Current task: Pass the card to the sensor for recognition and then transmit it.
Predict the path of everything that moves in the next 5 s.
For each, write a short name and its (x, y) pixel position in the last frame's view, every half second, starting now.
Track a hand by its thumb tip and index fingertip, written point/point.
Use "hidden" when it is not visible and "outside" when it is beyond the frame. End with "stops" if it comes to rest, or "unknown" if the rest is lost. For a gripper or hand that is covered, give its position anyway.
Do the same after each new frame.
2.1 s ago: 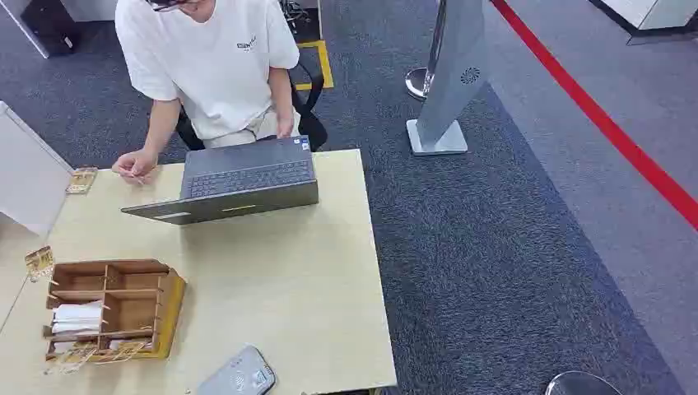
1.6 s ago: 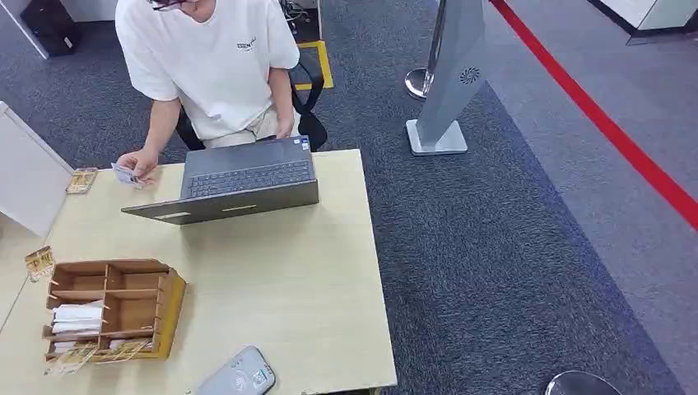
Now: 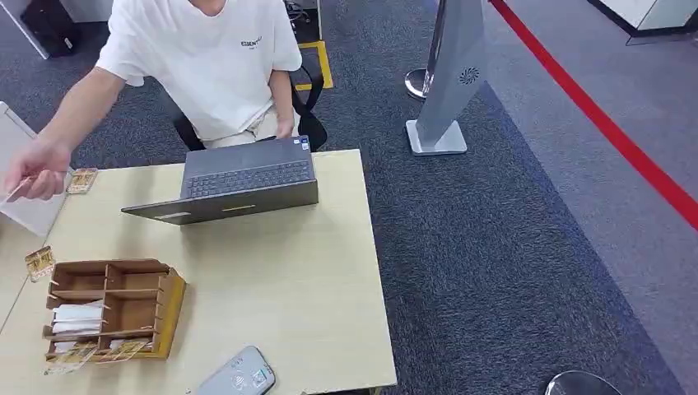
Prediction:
white ID card: (14, 193) hidden hidden (11, 178) (17, 167) (70, 217) (141, 310) (206, 385) (203, 393) (195, 387) (190, 384)
robot hand: outside outside outside (32, 171)/(9, 144) (23, 164)/(13, 151) (78, 211)/(68, 202) (149, 306)/(139, 296) (211, 386)/(202, 374) (212, 393)/(201, 388) (201, 386)/(191, 379) (193, 383)/(185, 372)
human hand on the left: (26, 181)/(5, 192) (25, 180)/(10, 188) (24, 179)/(14, 184) (24, 170)/(25, 178) (38, 156)/(34, 165) (155, 51)/(158, 55) (197, 5)/(184, 10) (195, 9)/(186, 10) stops

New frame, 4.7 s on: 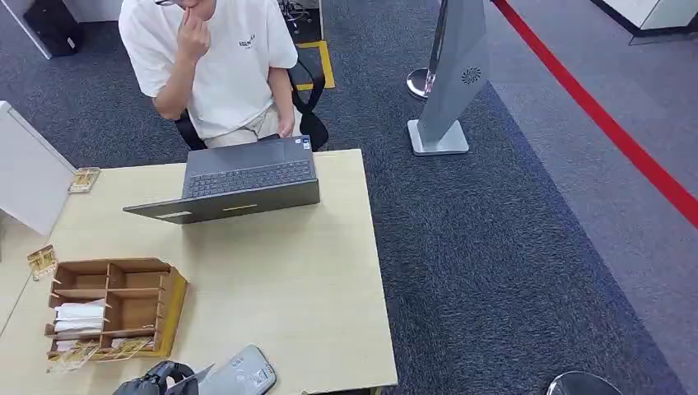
white ID card: (188, 382) (191, 386) (201, 388) (187, 376) (100, 277) (57, 176) (69, 122) (96, 140) (142, 191) stops
robot hand: (192, 380)/(183, 370) (195, 386)/(187, 374) (205, 390)/(196, 379) (193, 373)/(184, 363) (113, 267)/(103, 257) (69, 170)/(57, 156) (74, 127)/(63, 106) (102, 152)/(94, 117) (149, 228)/(124, 156) (164, 340)/(131, 275) (139, 370)/(117, 301)
human hand on the left: (193, 11)/(187, 11) (193, 11)/(186, 11) (194, 11)/(186, 11) (195, 12)/(188, 11) (197, 12)/(192, 11) (166, 43)/(159, 49) (116, 91)/(109, 106) (96, 132)/(93, 141) (149, 152)/(141, 154) (194, 33)/(195, 37) (192, 9)/(184, 10)

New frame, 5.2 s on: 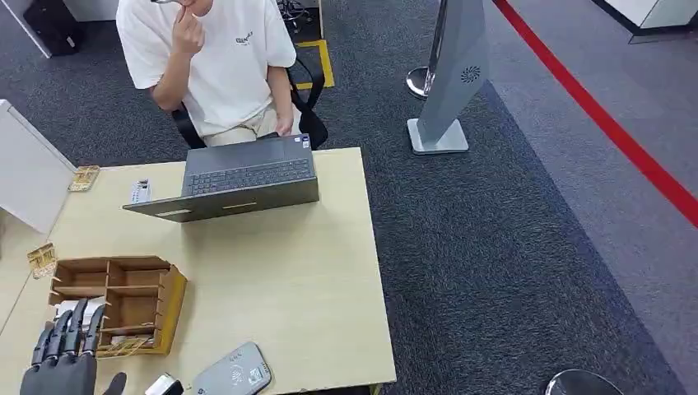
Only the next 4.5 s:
gold patterned card: (128, 346) (128, 346) (128, 346) (129, 347) (128, 349) (126, 325) (115, 239) (123, 166) hidden (123, 194)
gold patterned card: hidden (76, 352) hidden (72, 356) hidden hidden hidden (93, 383) stops
robot hand: (121, 375)/(103, 307) (108, 380)/(77, 316) (127, 369)/(98, 306) (131, 359)/(119, 325) (130, 350)/(129, 338) (123, 331)/(123, 318) (112, 252)/(112, 235) (124, 172)/(119, 151) (142, 156)/(132, 105) (120, 223)/(97, 156)
human hand on the left: (189, 9)/(181, 10) (190, 10)/(183, 10) (190, 11)/(183, 11) (190, 11)/(183, 11) (190, 11)/(183, 11) (190, 11)/(183, 11) (182, 26)/(176, 28) (149, 102)/(142, 108) (131, 158)/(120, 162) (125, 179)/(110, 185)

